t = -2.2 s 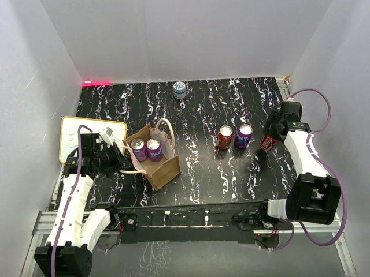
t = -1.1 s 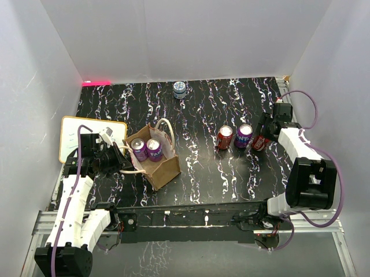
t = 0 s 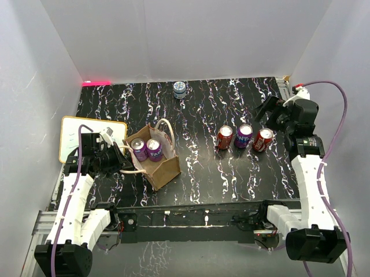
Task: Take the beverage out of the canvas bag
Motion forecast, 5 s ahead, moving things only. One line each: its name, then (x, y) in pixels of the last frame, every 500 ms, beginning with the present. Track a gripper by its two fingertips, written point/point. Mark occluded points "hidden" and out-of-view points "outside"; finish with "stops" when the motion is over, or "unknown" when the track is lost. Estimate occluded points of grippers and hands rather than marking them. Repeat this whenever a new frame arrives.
purple soda can: (154, 150) (154, 150) (154, 150) (154, 150) (154, 150) (154, 151) (153, 145) (159, 141) (198, 140) (208, 149) (202, 139)
robot's right gripper: (251, 111)/(270, 117) (174, 138)/(192, 133) (135, 146)/(154, 136) (150, 145)/(167, 135) (149, 151)/(164, 140) (149, 155)/(162, 145) (149, 149)/(161, 141) (155, 142)/(169, 134) (194, 140)/(210, 135) (204, 151)/(219, 148) (196, 138)/(210, 135)

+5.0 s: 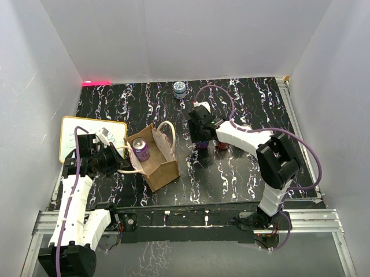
robot's right gripper: (197, 139)/(210, 136) (197, 138)/(211, 135) (195, 133)/(213, 131) (193, 156)/(211, 152) (158, 167)/(175, 154) (129, 152)/(145, 141) (142, 150)/(156, 141) (138, 156)/(153, 144) (136, 156)/(151, 144) (135, 154)/(148, 144) (136, 153)/(147, 143)

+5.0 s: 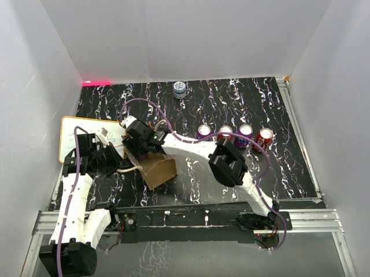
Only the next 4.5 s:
purple soda can: (139, 148) (142, 142) (159, 150) (201, 169) (218, 156) (224, 151) stops
robot's left gripper: (128, 164)/(128, 164) (128, 164)/(128, 164) (128, 164)/(128, 164) (128, 164)/(128, 164) (128, 164)/(128, 164) (128, 164)/(128, 164) (128, 164)/(128, 164) (123, 166)/(134, 159) (112, 147)/(131, 140) (112, 101)/(136, 103)
robot's right gripper: (136, 153)/(146, 143) (137, 146)/(148, 136) (155, 155)/(167, 145) (201, 175)/(215, 169) (214, 154)/(229, 152) (219, 152)/(234, 151) (219, 152)/(234, 151) (215, 151)/(236, 150) (217, 140)/(239, 138) (233, 120)/(257, 116)

